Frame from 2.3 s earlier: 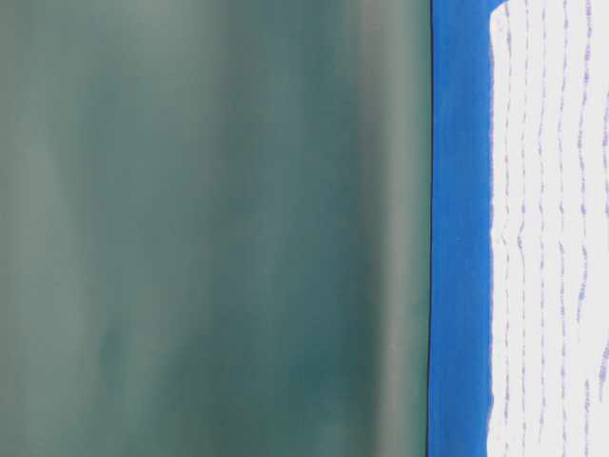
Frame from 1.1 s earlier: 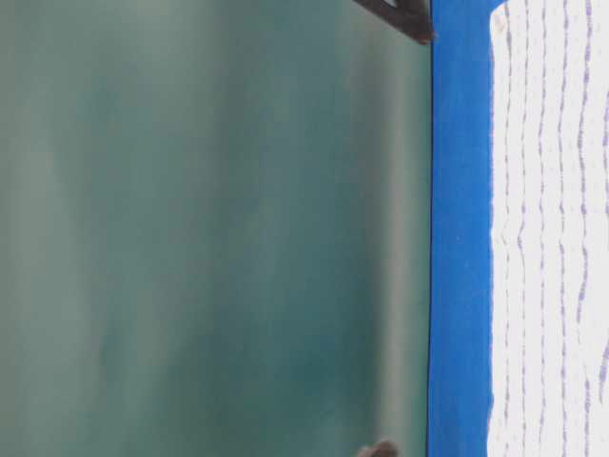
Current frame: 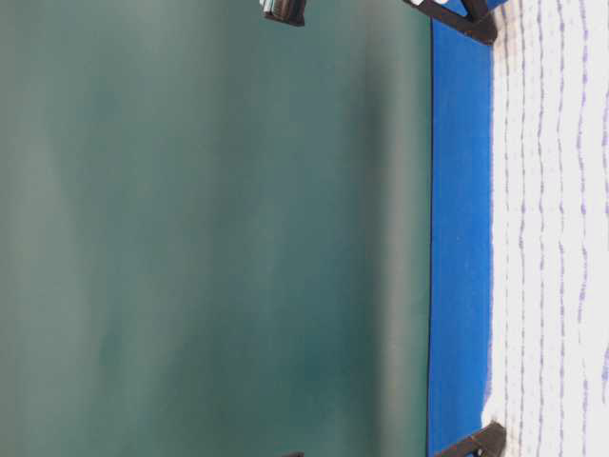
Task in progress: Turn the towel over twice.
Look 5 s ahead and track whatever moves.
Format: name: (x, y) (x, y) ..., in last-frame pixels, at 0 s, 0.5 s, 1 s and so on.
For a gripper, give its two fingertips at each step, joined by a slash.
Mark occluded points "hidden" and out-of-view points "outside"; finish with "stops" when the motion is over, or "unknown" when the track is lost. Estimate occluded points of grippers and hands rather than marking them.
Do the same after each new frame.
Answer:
white towel with blue stripes: (561, 230) (538, 237) (460, 238) (392, 237) (338, 238) (345, 240) (423, 234) (519, 229) (561, 230) stops
left gripper: (501, 429)/(497, 426) (415, 404)/(410, 401) (303, 379)/(298, 375) (232, 379)/(227, 375) (181, 389)/(175, 386) (193, 423)/(185, 420) (221, 447)/(213, 444) outside outside outside outside
right gripper: (491, 42)/(495, 36) (434, 61)/(438, 56) (315, 81)/(319, 76) (234, 81)/(238, 76) (177, 74)/(181, 69) (184, 47)/(189, 42) (207, 23)/(211, 18) outside outside outside outside

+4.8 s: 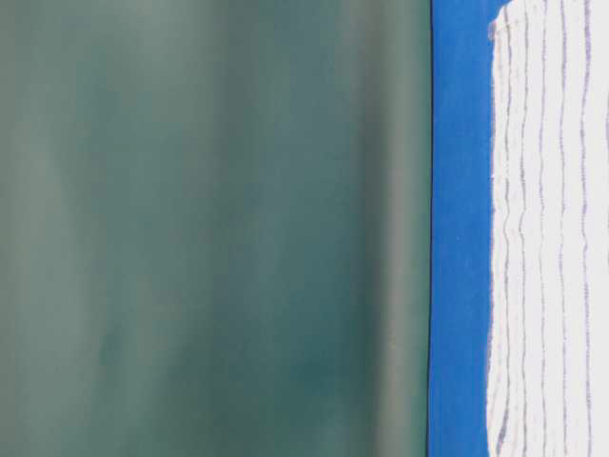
white towel with blue stripes: (561, 230) (561, 230) (561, 230) (561, 230) (561, 230) (561, 230) (536, 235) (479, 238) (393, 237) (329, 235) (337, 236)
left gripper: outside outside outside (419, 447)/(400, 444) (499, 433)/(475, 431) (508, 424)/(499, 420) (452, 416)/(447, 412) (366, 405)/(361, 401) (259, 390)/(254, 386) (192, 388)/(186, 384) (220, 408)/(214, 404)
right gripper: outside outside outside (412, 31)/(421, 24) (487, 45)/(494, 38) (499, 48)/(505, 42) (458, 54)/(462, 49) (382, 60)/(387, 55) (279, 65)/(283, 61) (205, 63)/(210, 58) (207, 53)/(212, 48)

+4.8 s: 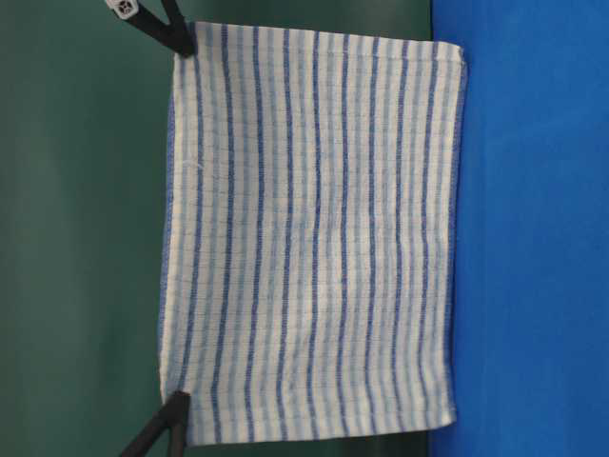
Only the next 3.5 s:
white towel with blue stripes: (310, 234) (370, 238) (459, 231) (532, 230) (558, 230) stops
left gripper: (186, 396)/(179, 392) (263, 423)/(258, 419) outside outside outside outside outside outside
right gripper: (187, 55)/(191, 50) (231, 51)/(237, 46) outside outside outside outside outside outside

